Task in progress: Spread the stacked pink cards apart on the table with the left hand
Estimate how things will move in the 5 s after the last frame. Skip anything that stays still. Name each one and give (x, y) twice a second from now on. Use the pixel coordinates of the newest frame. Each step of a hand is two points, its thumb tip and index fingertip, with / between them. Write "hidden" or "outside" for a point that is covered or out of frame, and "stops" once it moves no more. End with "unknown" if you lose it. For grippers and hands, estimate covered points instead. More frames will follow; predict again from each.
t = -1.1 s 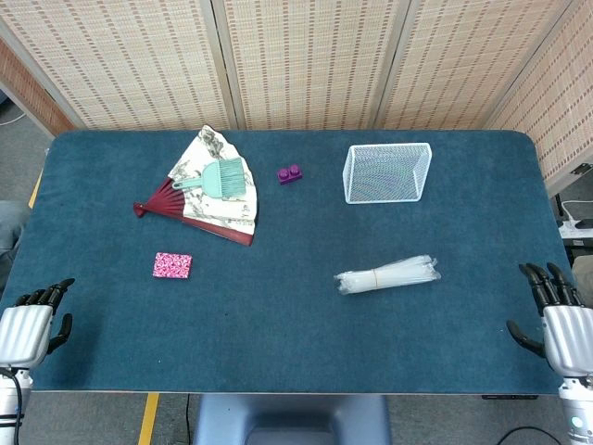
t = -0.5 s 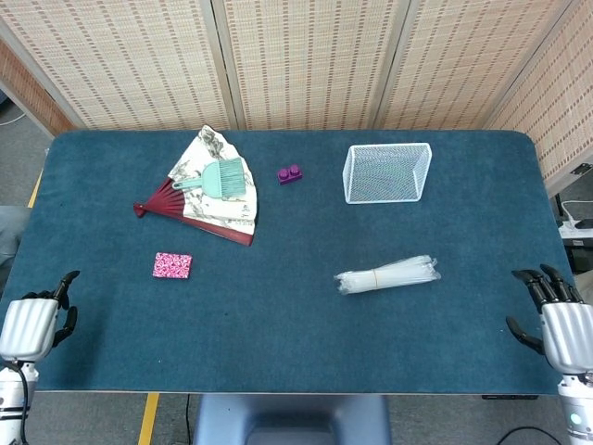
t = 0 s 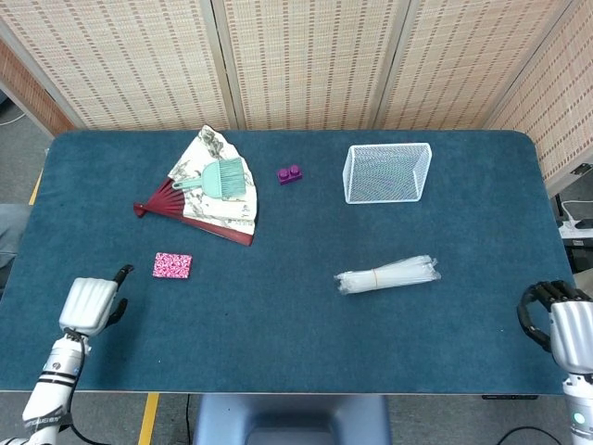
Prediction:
pink patterned card: (172, 265) (172, 265) (172, 265) (172, 265) (173, 265) (173, 265) (174, 264) (161, 262) (119, 274) (115, 280) (117, 281)
left robot hand: (125, 299)/(132, 267) (157, 286)/(162, 252) (173, 281)/(178, 250) (177, 279)/(179, 250) (175, 279)/(176, 250) (172, 278)/(173, 250) (173, 277)/(175, 248) (159, 275)/(161, 248) (119, 288)/(118, 258) (116, 293)/(113, 258) (145, 287)/(146, 251)

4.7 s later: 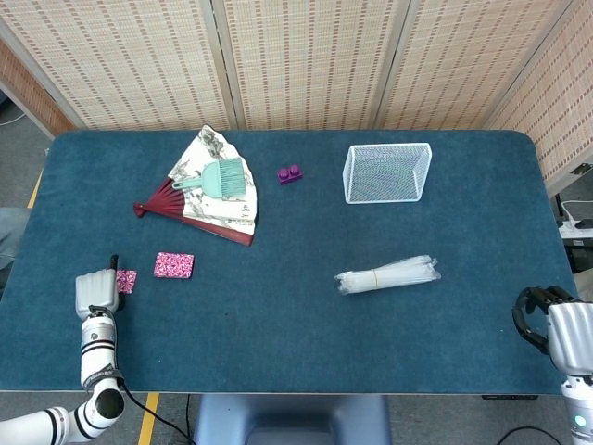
pink patterned card: (174, 265) (174, 265) (174, 265) (174, 265) (174, 265) (174, 265) (144, 281) (119, 300) (111, 315) stops
left robot hand: (120, 293)/(116, 256) (161, 283)/(166, 248) (171, 280)/(175, 246) (175, 279)/(178, 247) (176, 278)/(178, 249) (176, 278)/(178, 249) (145, 295)/(145, 265) (121, 314)/(120, 284) (114, 330)/(110, 297) (120, 324)/(113, 289) (124, 309)/(121, 277)

